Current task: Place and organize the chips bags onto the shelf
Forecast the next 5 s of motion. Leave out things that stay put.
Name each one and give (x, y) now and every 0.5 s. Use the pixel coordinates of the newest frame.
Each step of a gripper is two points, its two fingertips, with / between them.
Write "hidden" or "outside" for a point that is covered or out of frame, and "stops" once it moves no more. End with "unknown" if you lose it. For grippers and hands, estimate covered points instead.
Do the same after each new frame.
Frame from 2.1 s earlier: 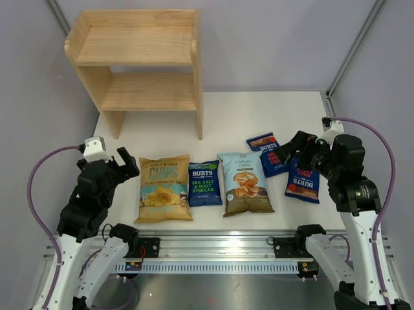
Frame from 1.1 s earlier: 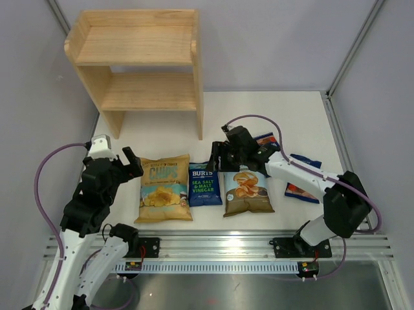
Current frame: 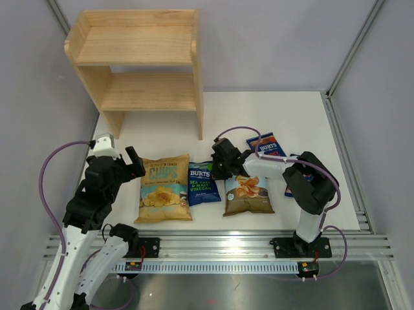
blue Burts sea salt vinegar bag: (204, 183) (206, 173) (210, 157) (213, 138) (212, 128) (212, 122) (212, 124) (210, 127) (205, 127) (194, 118) (166, 79)
robot's left gripper: (116, 165)/(141, 159) (117, 165)/(142, 159) (144, 159)/(163, 152) (179, 155)/(184, 142) (194, 140)/(193, 126) (191, 135)/(190, 122) (192, 140)/(192, 126) (196, 138)/(196, 125) (199, 132)/(199, 131) (191, 125)/(191, 125) (159, 83)/(159, 83)
robot's right gripper: (212, 178)/(212, 178) (214, 172)/(214, 172) (222, 153)/(222, 153) (229, 128)/(229, 128) (226, 125)/(226, 125) (225, 127)/(225, 127) (223, 125)/(223, 125) (218, 129)/(218, 129) (218, 134)/(219, 134) (232, 132)/(244, 133) (249, 131)/(262, 133)

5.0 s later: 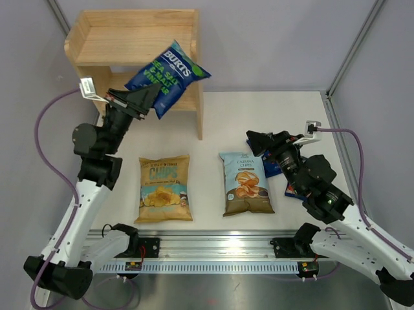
blue Burts sea salt vinegar bag: (166, 78) (117, 33) (110, 32) (104, 32) (102, 33) (100, 34) (98, 37) stops
robot's left gripper: (159, 82)/(159, 82) (111, 35)/(111, 34) (103, 38)/(103, 37) (97, 35)/(97, 34) (91, 44)/(94, 30) (86, 49)/(88, 44) (87, 55)/(88, 52) (77, 61)/(87, 40) (64, 62)/(77, 37) (133, 123)/(149, 111) (162, 160)/(178, 158)
robot's right gripper: (249, 131)/(262, 133) (263, 136)/(276, 139) (272, 138)/(285, 140) (274, 140)/(287, 143) (276, 141)/(289, 144) (275, 142)/(289, 145) (277, 142)/(290, 145) (270, 140)/(286, 143) (246, 129)/(267, 134) (266, 130)/(284, 137) (267, 131)/(282, 136)

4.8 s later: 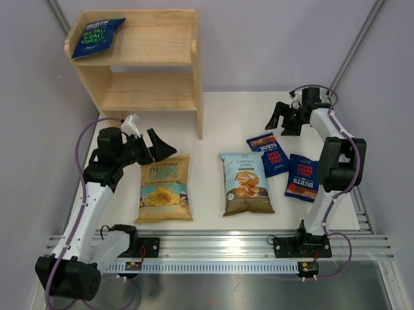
blue Burts spicy sweet chilli bag: (268, 154) (268, 154) (267, 155) (266, 156) (266, 156) (266, 154) (268, 135) (269, 115) (243, 108) (223, 114) (214, 120)
robot's left gripper: (160, 154)/(176, 150) (162, 164)/(179, 165) (160, 165)/(177, 166) (159, 165)/(177, 166) (160, 166)/(177, 166) (159, 165)/(177, 166) (163, 163)/(181, 161) (187, 146)/(202, 145) (205, 131)/(218, 132) (212, 123)/(221, 126) (214, 126)/(215, 127)
robot's right gripper: (266, 129)/(281, 134) (267, 141)/(281, 145) (272, 148)/(277, 149) (270, 148)/(277, 150) (274, 150)/(274, 150) (275, 143)/(275, 143) (282, 129)/(282, 129) (284, 107)/(284, 107) (255, 98)/(255, 98) (226, 102)/(226, 102) (224, 106)/(226, 110)

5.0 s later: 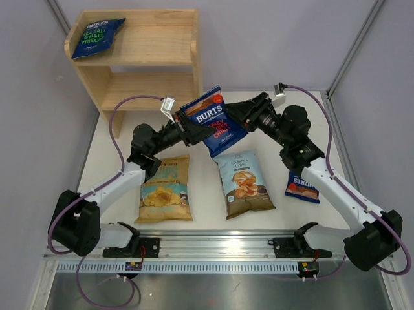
blue Burts spicy sweet chilli bag: (214, 121) (222, 139) (227, 144) (231, 144) (235, 142) (238, 137) (241, 126) (242, 114) (232, 89) (211, 90) (210, 91)
robot's left gripper: (214, 127)/(215, 128) (222, 144)/(221, 147) (228, 148)/(227, 151) (231, 149)/(230, 152) (235, 147)/(235, 149) (235, 149)/(236, 151) (234, 144)/(235, 157) (200, 116)/(215, 127) (195, 115)/(198, 126) (197, 103)/(198, 116) (197, 104)/(196, 108)
robot's right gripper: (225, 106)/(227, 111) (237, 126)/(245, 125) (239, 136)/(243, 131) (241, 135)/(249, 130) (238, 141)/(242, 134) (240, 136)/(244, 134) (244, 130)/(244, 130) (253, 107)/(253, 107) (258, 83)/(258, 83) (230, 82)/(230, 82) (228, 85)/(228, 85)

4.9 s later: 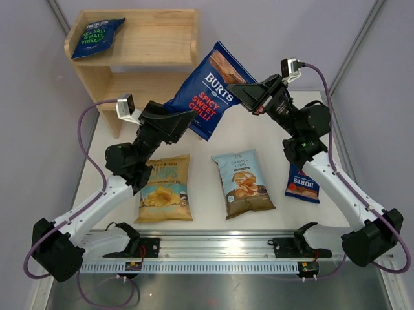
blue Burts spicy sweet chilli bag: (210, 91) (211, 93) (156, 65) (134, 51) (131, 39) (134, 34) (138, 35) (142, 36) (143, 37) (137, 36) (135, 37)
robot's left gripper: (197, 103)/(195, 110) (197, 106)/(197, 108) (146, 80)/(147, 80) (126, 59)/(127, 55) (128, 46)/(129, 41) (130, 44)/(131, 37) (123, 46)/(129, 28) (126, 47)/(132, 36) (128, 47)/(130, 43) (121, 46)/(124, 39) (118, 53)/(128, 38)
robot's right gripper: (228, 85)/(228, 85) (237, 87)/(237, 88) (264, 92)/(274, 94) (268, 98)/(279, 101) (271, 100)/(282, 102) (273, 102)/(284, 104) (275, 103)/(286, 105) (276, 106)/(287, 107) stops

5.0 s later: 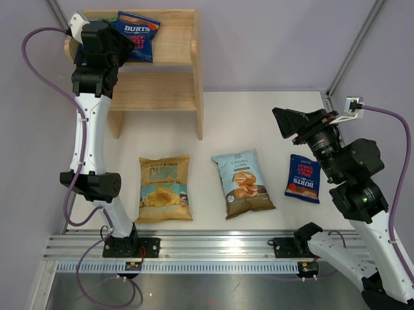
robot's left gripper: (118, 53)/(128, 39) (115, 56)/(129, 38) (109, 59)/(125, 38) (107, 78)/(126, 59) (148, 115)/(166, 112) (202, 147)/(218, 150) (191, 165)/(209, 172) (177, 178)/(195, 189) stops
robot's right gripper: (275, 108)/(286, 109) (276, 109)/(287, 111) (271, 109)/(283, 110) (256, 107)/(276, 109) (277, 129)/(297, 137) (298, 146)/(318, 160) (307, 157)/(323, 172) (301, 161)/(312, 171) (302, 157)/(314, 168) (303, 155)/(311, 161) (304, 161)/(304, 161)

